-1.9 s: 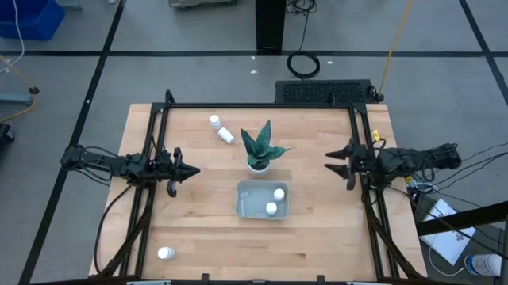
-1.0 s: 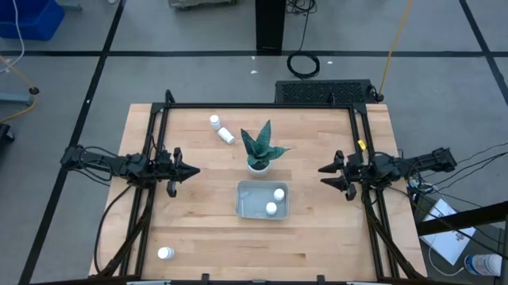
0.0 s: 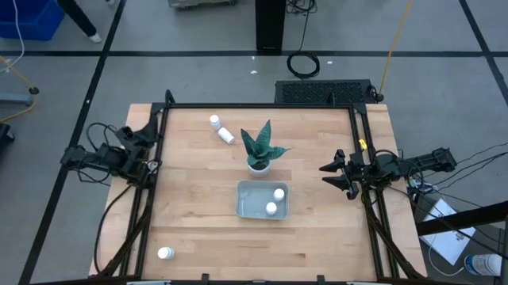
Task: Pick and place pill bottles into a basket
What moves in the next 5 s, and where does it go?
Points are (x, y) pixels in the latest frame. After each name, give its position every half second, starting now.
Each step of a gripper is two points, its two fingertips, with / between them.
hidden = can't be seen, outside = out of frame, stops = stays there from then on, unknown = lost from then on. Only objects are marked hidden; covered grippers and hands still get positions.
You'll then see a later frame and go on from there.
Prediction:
robot's left gripper: (157, 118)/(157, 118) (173, 112)/(173, 112) (167, 76)/(168, 76) (216, 106)/(217, 107) (219, 99)/(220, 110) (221, 113)/(221, 124) (224, 124)/(221, 134) (226, 129)/(222, 138) (226, 130)/(222, 139) stops

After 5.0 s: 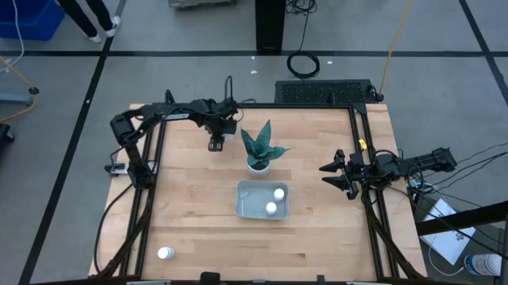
white pill bottle: (225, 135) (220, 123) (221, 121) (229, 126) (238, 131) (252, 144) (260, 149) stops
robot's left gripper: (223, 131)/(222, 140) (216, 123)/(219, 131) (221, 123)/(224, 129) (231, 126)/(232, 132) (244, 133)/(244, 140) (257, 145)/(257, 152) (265, 150)/(264, 156) stops
robot's right gripper: (323, 177)/(320, 169) (323, 177)/(320, 169) (322, 173)/(322, 162) (352, 135)/(348, 130) (380, 113)/(371, 113) (346, 127)/(340, 128) (309, 133)/(307, 130) (276, 139)/(275, 133) (259, 145)/(258, 139) stops

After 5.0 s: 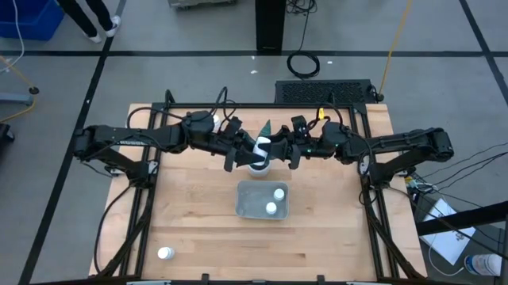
white pill bottle: (261, 151) (269, 150) (275, 151) (268, 158) (257, 173) (248, 187) (246, 193) stops
robot's left gripper: (265, 151)/(264, 157) (263, 152)/(260, 160) (252, 149)/(252, 150) (210, 138)/(210, 139) (192, 159)/(192, 160) (192, 169)/(192, 170) (189, 173)/(189, 175) (192, 176)/(191, 178) stops
robot's right gripper: (261, 142)/(260, 138) (269, 141)/(268, 136) (273, 145)/(274, 139) (265, 154)/(265, 148) (251, 175)/(251, 167) (242, 186)/(243, 178) (241, 194)/(242, 187) stops

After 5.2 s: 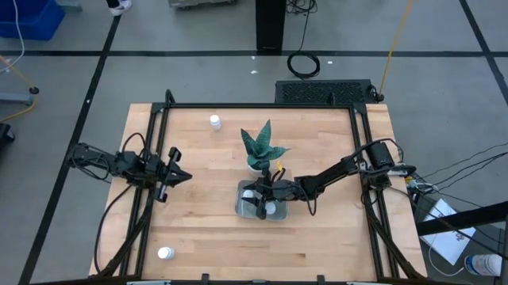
robot's left gripper: (192, 177)/(191, 178) (191, 176)/(191, 178) (191, 176)/(191, 178) (191, 175)/(191, 177) (192, 173)/(192, 175) (193, 171)/(192, 172) (190, 170)/(189, 171) (148, 120)/(146, 120) (158, 109)/(158, 109) (178, 100)/(178, 100) (198, 127)/(198, 127)
robot's right gripper: (241, 196)/(243, 187) (244, 184)/(245, 179) (262, 177)/(262, 177) (300, 167)/(300, 167) (313, 161)/(313, 161) (318, 162)/(318, 162) (320, 156)/(320, 156) stops

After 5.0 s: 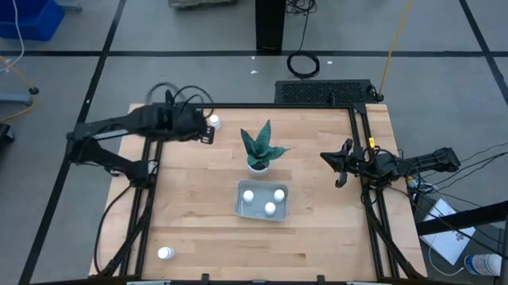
robot's left gripper: (198, 127)/(198, 127) (203, 114)/(206, 114) (206, 112)/(219, 113) (208, 116)/(222, 118) (206, 115)/(219, 118) (205, 120)/(217, 123) (208, 120)/(218, 122) (209, 120)/(217, 122) (211, 124)/(214, 126) (211, 112)/(215, 114) (211, 116)/(225, 120)

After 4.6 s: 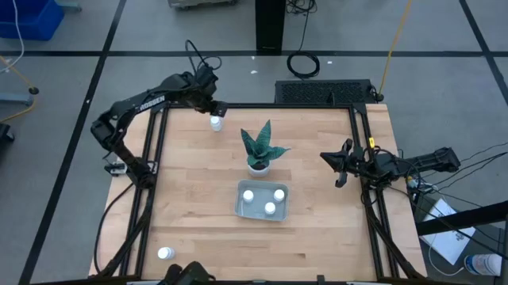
white pill bottle: (216, 123) (221, 125) (226, 126) (226, 128) (227, 133) (231, 127) (234, 126) (233, 128) (233, 132) (233, 132) (234, 127)
robot's left gripper: (212, 110)/(219, 112) (211, 117)/(225, 121) (210, 118)/(223, 122) (215, 119)/(220, 128) (220, 131)/(219, 141) (216, 136)/(216, 146) (206, 129)/(210, 138) (222, 117)/(222, 128) (229, 126)/(230, 136) (231, 127)/(233, 136) (223, 120)/(226, 128)

